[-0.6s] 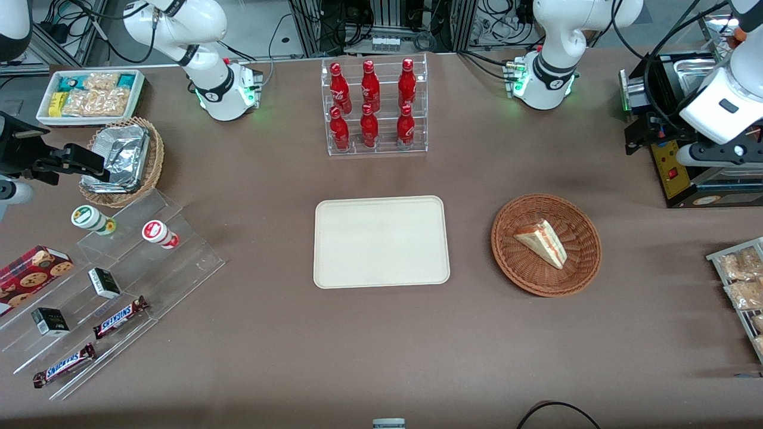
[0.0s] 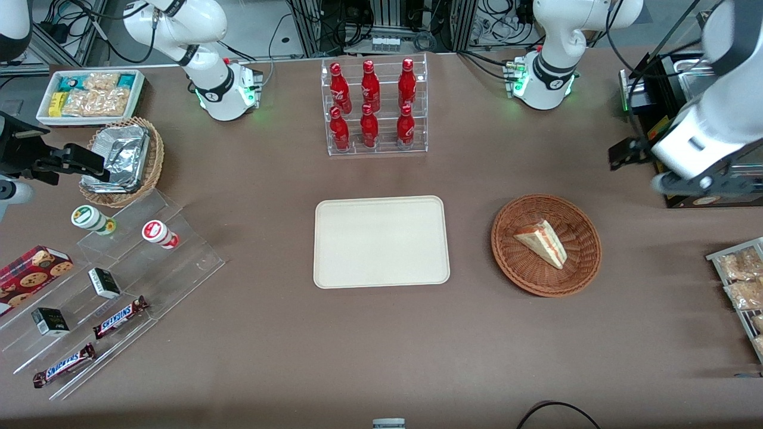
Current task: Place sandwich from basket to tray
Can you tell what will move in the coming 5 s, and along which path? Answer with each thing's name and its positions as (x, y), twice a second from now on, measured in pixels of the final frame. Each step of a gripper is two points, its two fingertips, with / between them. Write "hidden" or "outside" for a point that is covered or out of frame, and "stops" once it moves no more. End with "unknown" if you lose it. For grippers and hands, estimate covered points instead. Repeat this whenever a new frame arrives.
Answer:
triangular sandwich: (542, 243) (542, 243) (542, 243) (542, 243) (542, 243) (542, 243) (544, 242) (538, 241) (498, 244) (431, 248) (395, 241)
gripper: (613, 167)/(660, 169) (577, 196)/(617, 198) (552, 216)/(586, 208) (535, 238)/(558, 216) (538, 243)/(555, 218) (534, 248)/(549, 222) (536, 241)/(544, 227) (547, 234)/(552, 228) (500, 232)/(505, 229) (427, 232)/(433, 230) (389, 222)/(394, 221)

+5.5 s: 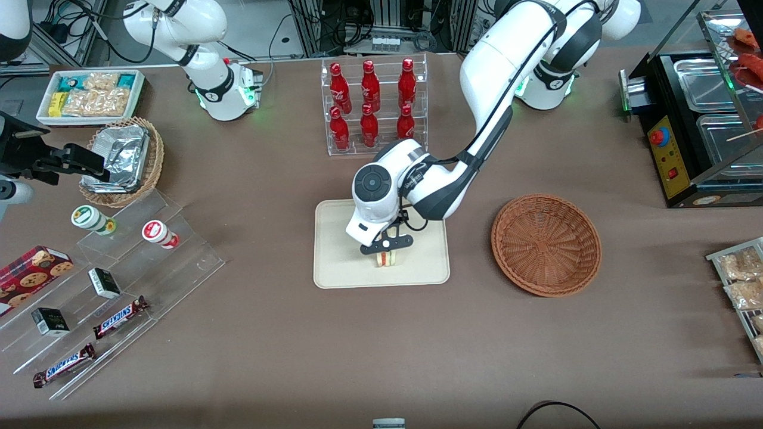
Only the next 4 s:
gripper: (382, 229)/(387, 228) (375, 232)/(381, 230) (366, 239)/(393, 233) (359, 240)/(393, 234) (382, 253)/(417, 243) (431, 257)/(467, 247) (481, 250)/(520, 244) (548, 224)/(590, 224) (591, 210)/(637, 211)

